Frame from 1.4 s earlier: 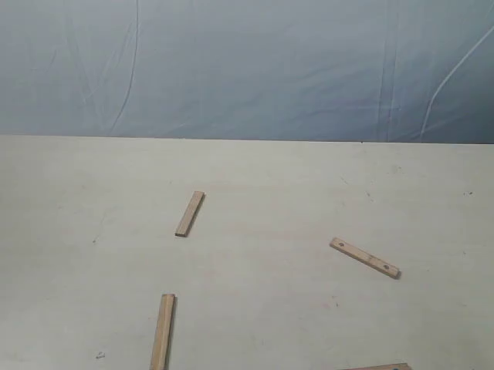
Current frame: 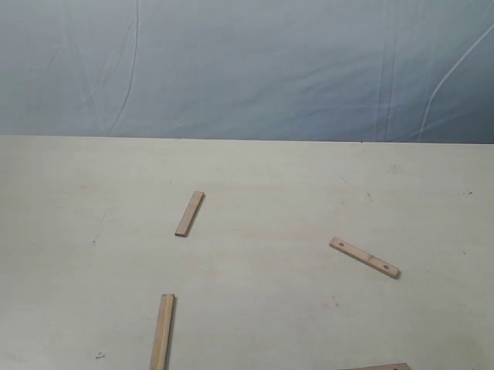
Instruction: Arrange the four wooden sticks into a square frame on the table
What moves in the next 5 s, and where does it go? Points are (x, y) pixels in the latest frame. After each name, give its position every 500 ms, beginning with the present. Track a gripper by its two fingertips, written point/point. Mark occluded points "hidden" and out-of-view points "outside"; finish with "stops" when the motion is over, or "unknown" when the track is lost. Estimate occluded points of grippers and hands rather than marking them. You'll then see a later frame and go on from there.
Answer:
plain pale wooden stick: (190, 214) (190, 214) (190, 214) (190, 214) (190, 214) (192, 217) (233, 229) (284, 244) (329, 258) (331, 261) (330, 264)
robot's left gripper: outside (78, 101)/(78, 101) (135, 185)/(166, 196) (156, 209)/(191, 220) (175, 211)/(209, 220) (191, 217)/(202, 221) (222, 183)/(234, 187) (288, 228)/(302, 234) (328, 257)/(342, 263) (331, 260)/(344, 266) (292, 234)/(328, 244)

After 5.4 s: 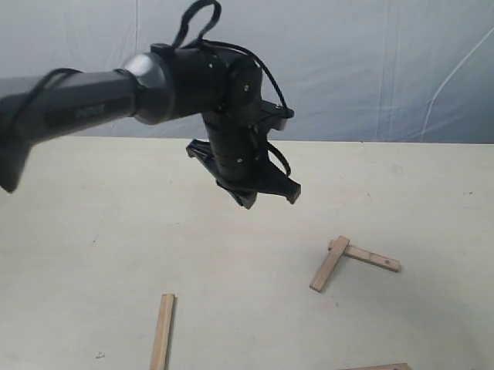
plain pale wooden stick: (330, 264) (330, 264) (330, 264) (330, 264) (330, 264) (330, 264) (330, 264) (328, 264) (321, 265) (314, 266) (319, 288)
plain tan wooden stick: (162, 335) (162, 335) (162, 335) (226, 299) (290, 263) (345, 265) (384, 287) (381, 281) (376, 281) (371, 280) (378, 294)
robot's left gripper: (249, 202)/(252, 204) (187, 249)/(194, 252) (145, 301)/(187, 316) (156, 338)/(172, 342) (252, 264)/(268, 270) (361, 275)/(378, 282) (381, 291)/(397, 298) (372, 277)/(388, 283) (353, 271)/(368, 277) (361, 265)/(379, 270) (386, 309)/(406, 312)

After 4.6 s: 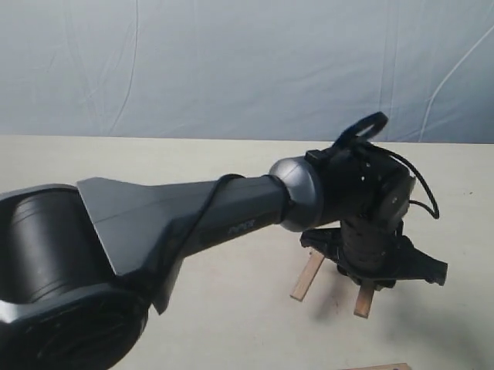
plain pale wooden stick: (313, 267) (320, 293) (328, 319) (278, 278) (217, 234) (205, 244) stops
wooden stick with two dark dots: hidden hidden hidden hidden (252, 224) (236, 230) stops
plain tan wooden stick: (370, 280) (379, 298) (388, 316) (336, 281) (269, 243) (253, 247) stops
reddish wooden stick with dark dots: (372, 368) (370, 365) (369, 362) (305, 309) (235, 264) (225, 271) stops
robot's left gripper: (362, 279)/(381, 284) (391, 314)/(410, 316) (380, 336)/(399, 335) (333, 262)/(352, 267) (252, 235)/(266, 238) (248, 246)/(264, 248) (217, 194)/(217, 194) (53, 172)/(53, 172) outside outside outside

